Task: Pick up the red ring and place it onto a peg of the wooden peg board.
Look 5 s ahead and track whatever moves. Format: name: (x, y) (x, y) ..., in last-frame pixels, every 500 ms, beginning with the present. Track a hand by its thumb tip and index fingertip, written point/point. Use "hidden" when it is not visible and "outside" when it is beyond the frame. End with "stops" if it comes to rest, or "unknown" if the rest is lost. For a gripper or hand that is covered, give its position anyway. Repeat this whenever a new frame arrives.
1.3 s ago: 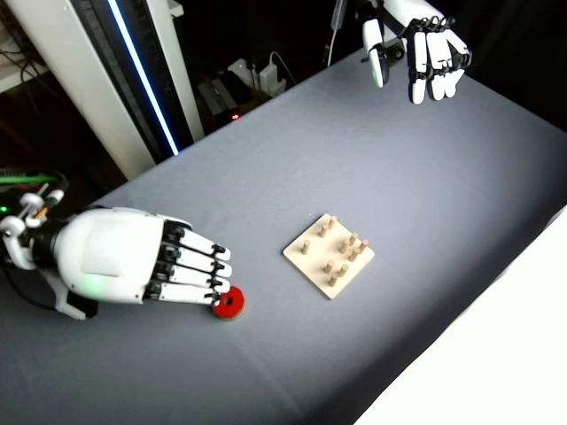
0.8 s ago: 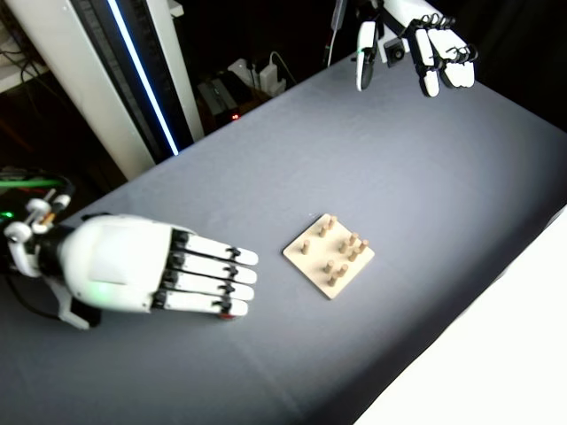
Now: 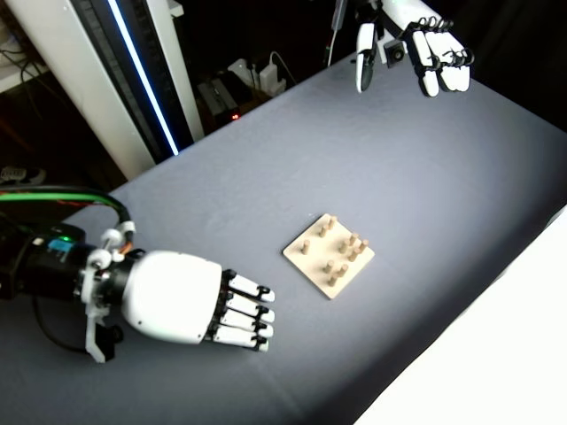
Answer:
left robot hand: (221, 285)/(272, 297) (222, 291)/(260, 303) (220, 294)/(255, 305) (218, 296)/(248, 306) (217, 294)/(243, 302) (257, 244)/(285, 249) (277, 241)/(303, 243) (293, 239)/(318, 238) (295, 240)/(320, 237) (295, 239)/(326, 235) (296, 229)/(341, 230)

